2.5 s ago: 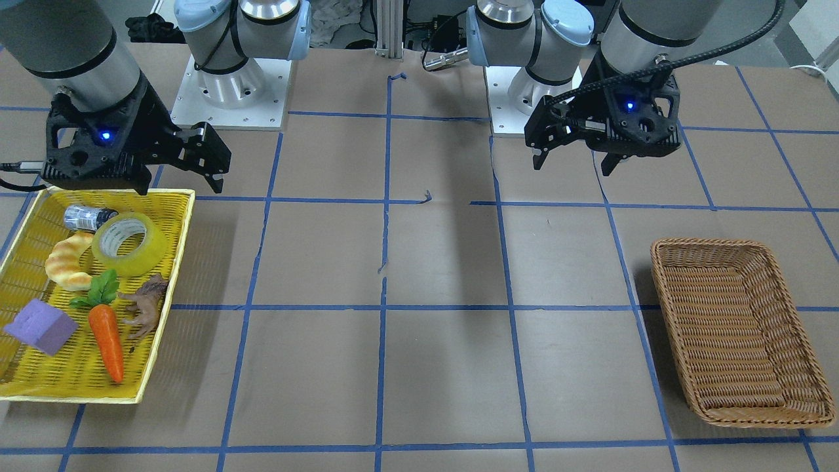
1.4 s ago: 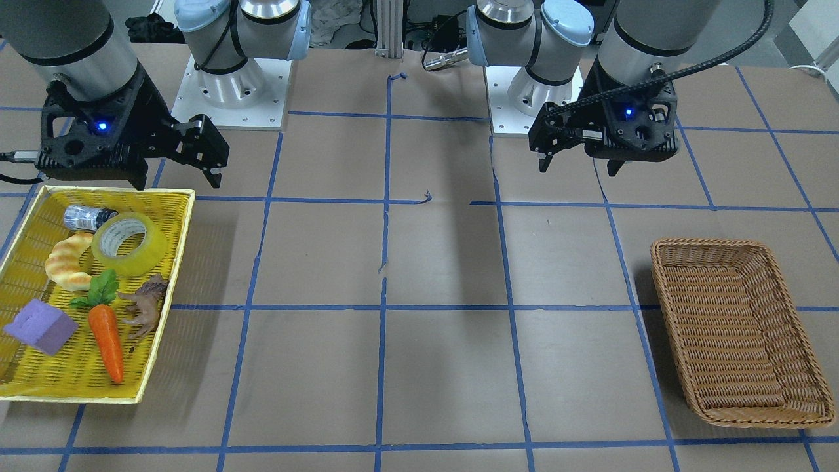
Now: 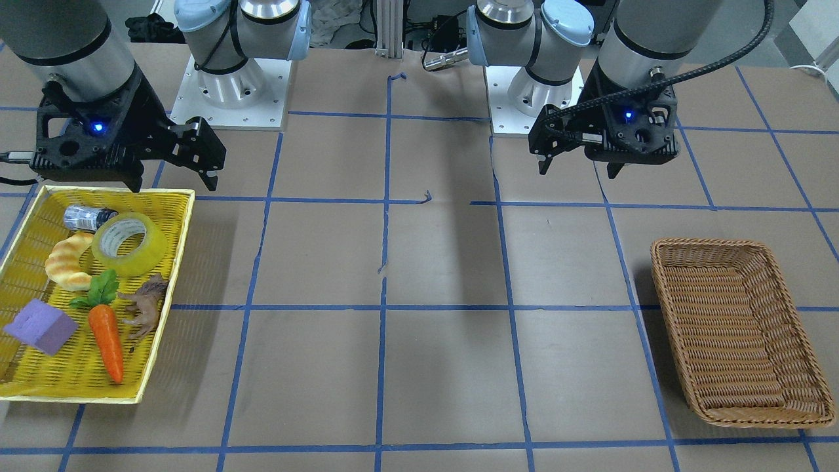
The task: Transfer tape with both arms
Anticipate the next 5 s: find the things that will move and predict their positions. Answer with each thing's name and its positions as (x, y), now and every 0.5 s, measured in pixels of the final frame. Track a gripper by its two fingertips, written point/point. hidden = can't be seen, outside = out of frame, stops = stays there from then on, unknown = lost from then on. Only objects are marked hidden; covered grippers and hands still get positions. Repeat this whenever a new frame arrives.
yellow tape roll: (128, 244) (128, 244) (128, 244) (131, 243) (133, 243) (135, 243) (192, 246) (254, 250) (317, 254) (365, 257) (408, 261)
robot's right gripper: (212, 186)/(143, 187) (170, 208)/(105, 205) (100, 233)/(38, 239) (107, 238)/(56, 249) (128, 242)/(84, 253) (121, 246)/(102, 251) (92, 241)/(82, 243) (139, 250)/(127, 250) (281, 252)/(269, 251) (370, 243)/(359, 241) (408, 249)/(398, 247)

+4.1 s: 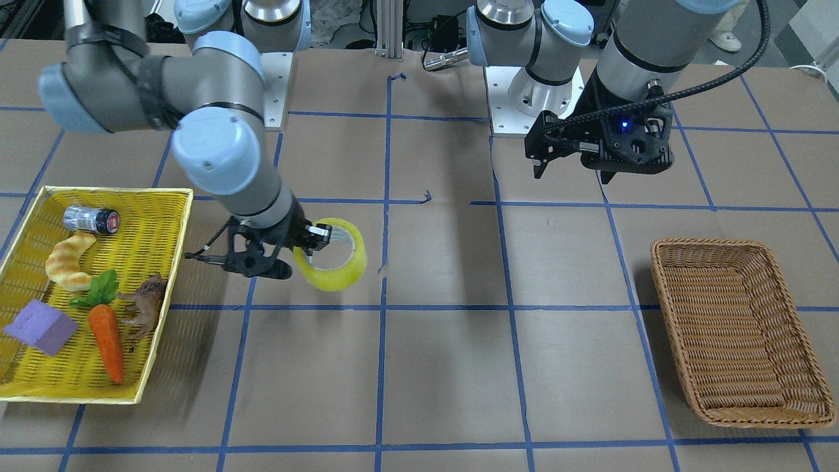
yellow tape roll: (330, 254) (374, 258) (417, 261) (428, 262) (427, 261) (427, 261) (427, 261) (427, 261) (427, 261) (427, 267) (431, 273)
robot's left gripper: (599, 177)/(538, 172) (599, 178)/(538, 173) (598, 180)/(537, 175) (589, 182)/(530, 178) (552, 199)/(498, 192) (520, 229)/(470, 223) (502, 253)/(455, 249) (480, 269)/(434, 265) (473, 269)/(431, 265) (470, 276)/(432, 271) (459, 274)/(449, 272)
robot's right gripper: (307, 249)/(296, 248) (383, 245)/(372, 243) (410, 250)/(399, 247) (420, 264)/(381, 255) (332, 276)/(282, 268) (247, 250)/(190, 241) (229, 242)/(169, 231) (226, 229)/(164, 220) (235, 216)/(174, 208) stops

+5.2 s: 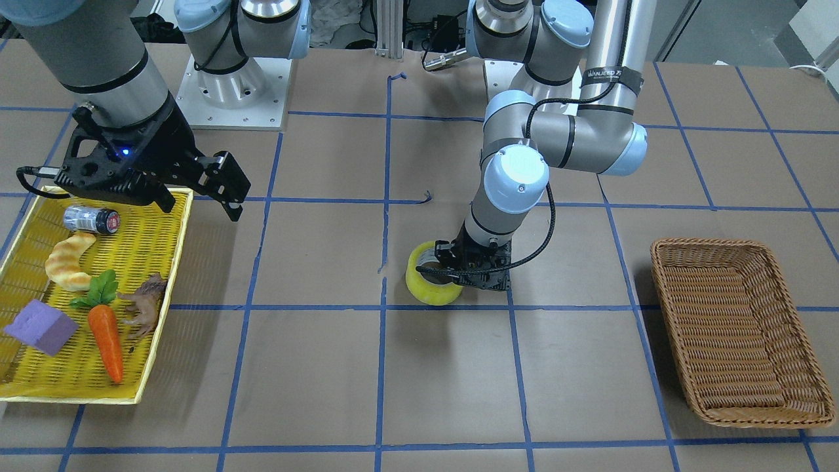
yellow tape roll: (435, 273) (514, 275) (609, 275) (703, 274) (732, 293) (721, 317) (717, 326) stops
robot's left gripper: (467, 275)/(457, 273) (542, 278)/(531, 276) (659, 269)/(648, 265) (758, 269)/(746, 265) (781, 305)/(767, 300) (754, 324)/(741, 319) (828, 333)/(771, 322) (777, 316)/(714, 309) (649, 258)/(590, 258) (568, 206)/(510, 205) (556, 189)/(499, 188)
robot's right gripper: (236, 215)/(174, 208) (234, 216)/(173, 208) (233, 212)/(171, 204) (239, 190)/(179, 182) (247, 171)/(186, 168) (247, 171)/(186, 168) (245, 173)/(185, 170) (244, 174)/(184, 171) (240, 174)/(179, 171) stops

